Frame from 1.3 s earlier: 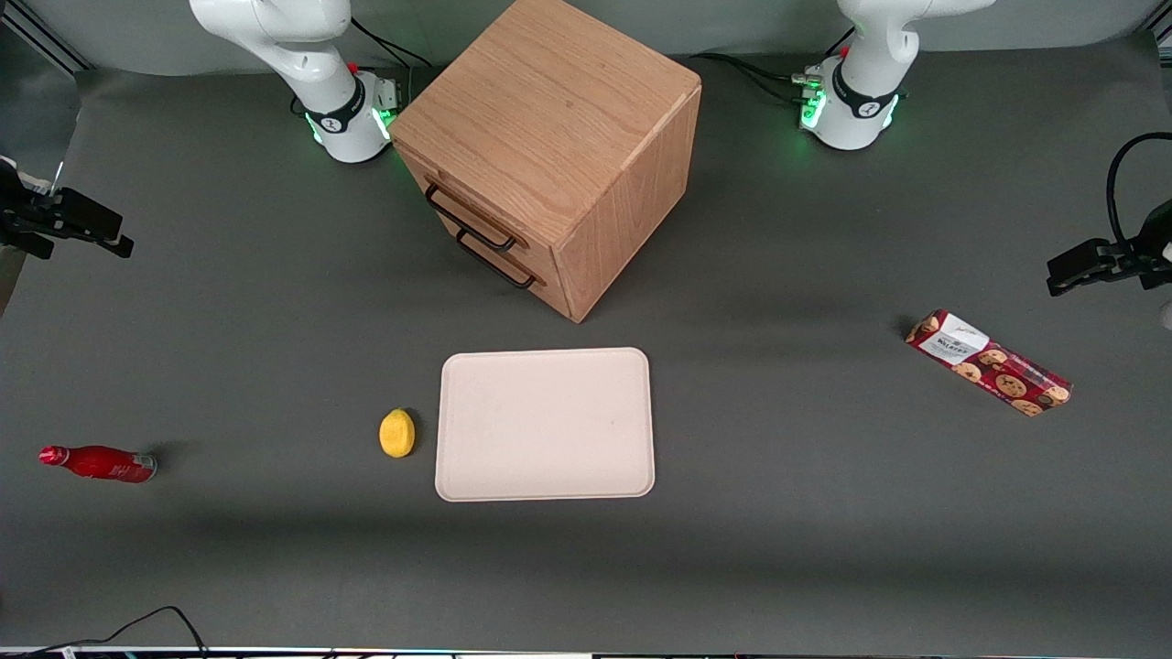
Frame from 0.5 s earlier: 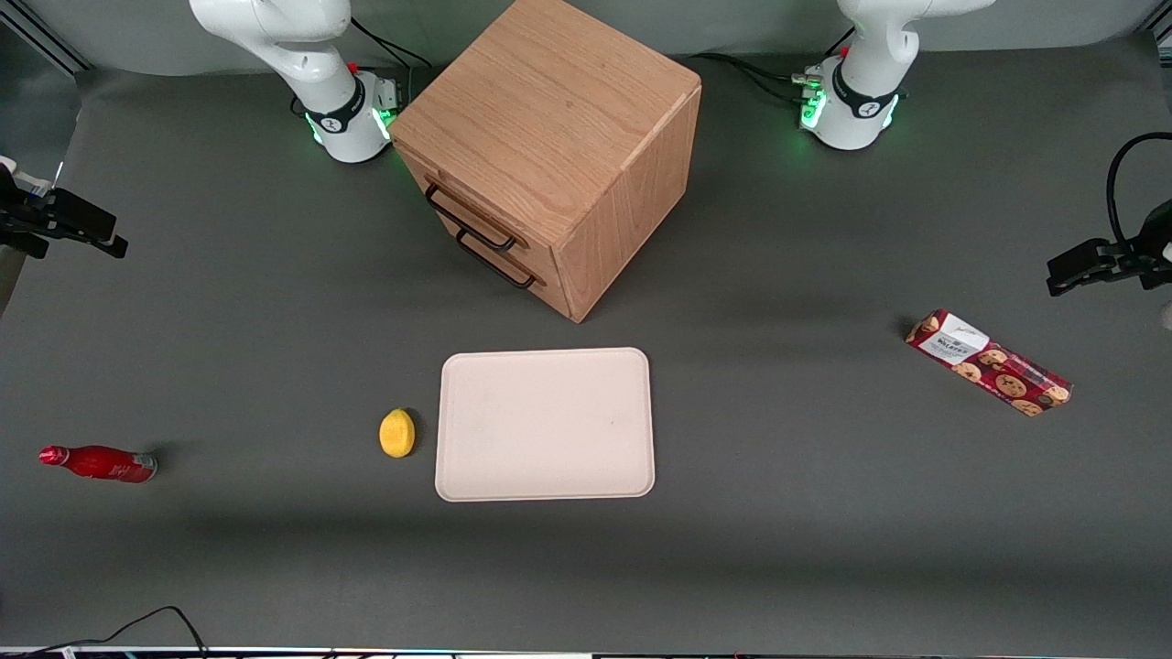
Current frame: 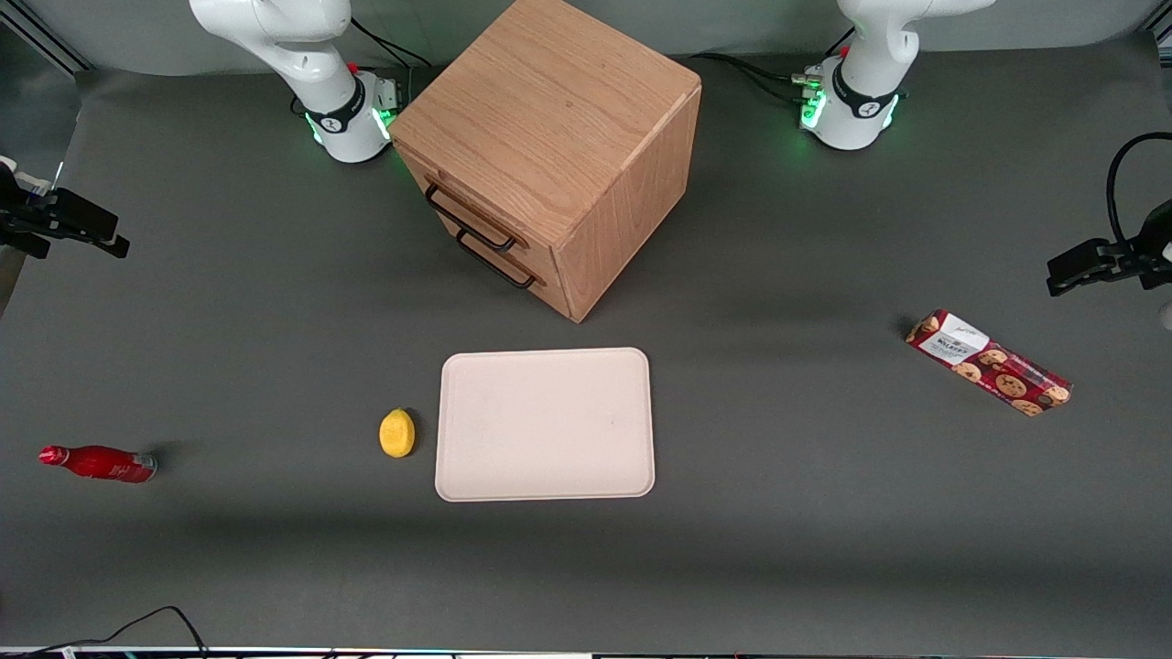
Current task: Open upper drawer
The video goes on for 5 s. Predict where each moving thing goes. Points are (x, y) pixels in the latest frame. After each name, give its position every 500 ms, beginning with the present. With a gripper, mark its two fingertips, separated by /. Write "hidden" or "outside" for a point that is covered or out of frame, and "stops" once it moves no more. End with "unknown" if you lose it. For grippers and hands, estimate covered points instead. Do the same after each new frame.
gripper: (51, 252)/(124, 252) (135, 241)/(209, 230) (277, 226)/(343, 197) (340, 202)/(401, 165) (372, 227)/(426, 189) (398, 249)/(446, 214) (421, 253)/(465, 219) (427, 249)/(469, 213) (430, 253)/(469, 216) stops

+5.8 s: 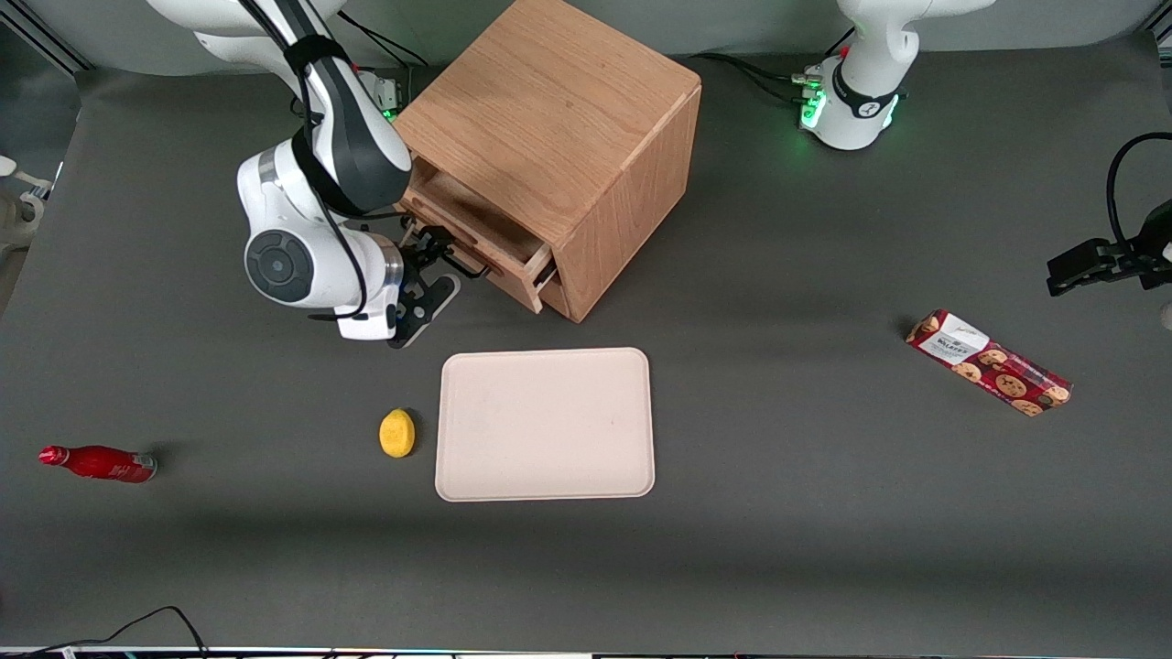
wooden upper drawer with black handle: (511, 181) (499, 195) (493, 203) (484, 213) (471, 227) (465, 234) (461, 239) (452, 249) (443, 259) (437, 266) (436, 267)
gripper: (412, 290)/(448, 251) (402, 305)/(437, 265) (393, 314)/(428, 272) (380, 324)/(414, 282) (367, 343)/(400, 298) (359, 352)/(391, 307) (353, 363)/(384, 317) (341, 377)/(372, 329) (333, 383)/(364, 336) (325, 391)/(355, 343) (325, 394)/(354, 346)

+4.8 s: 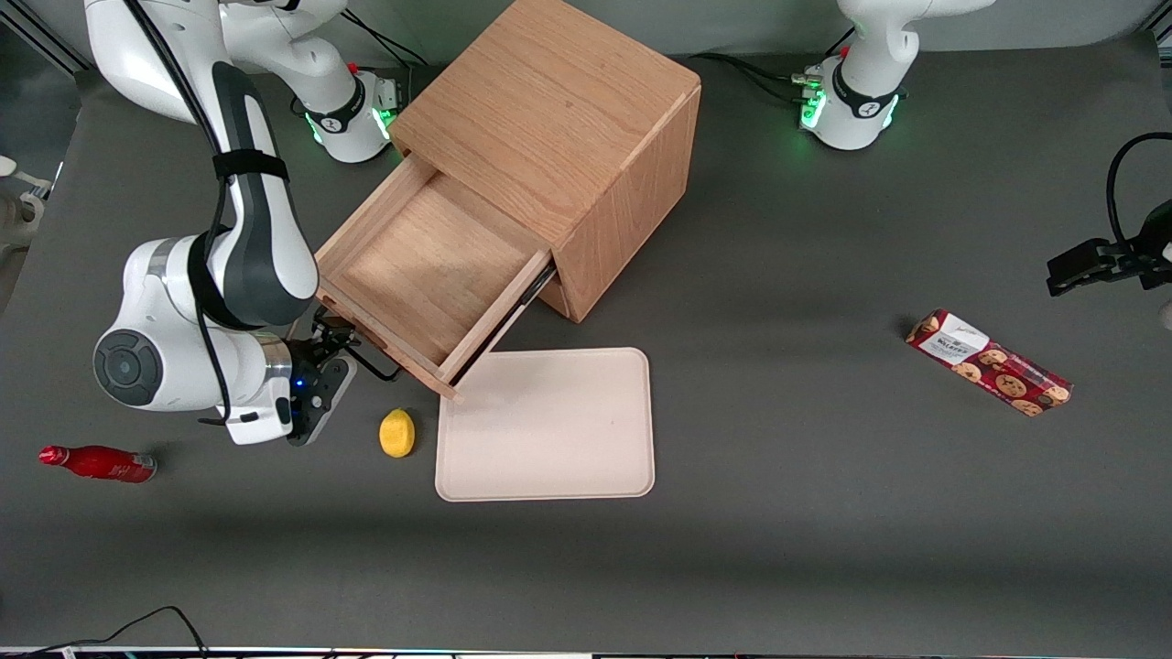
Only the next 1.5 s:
gripper: (325, 392)/(354, 344) (320, 395)/(350, 346) (272, 353)/(318, 311) (209, 274)/(276, 263)

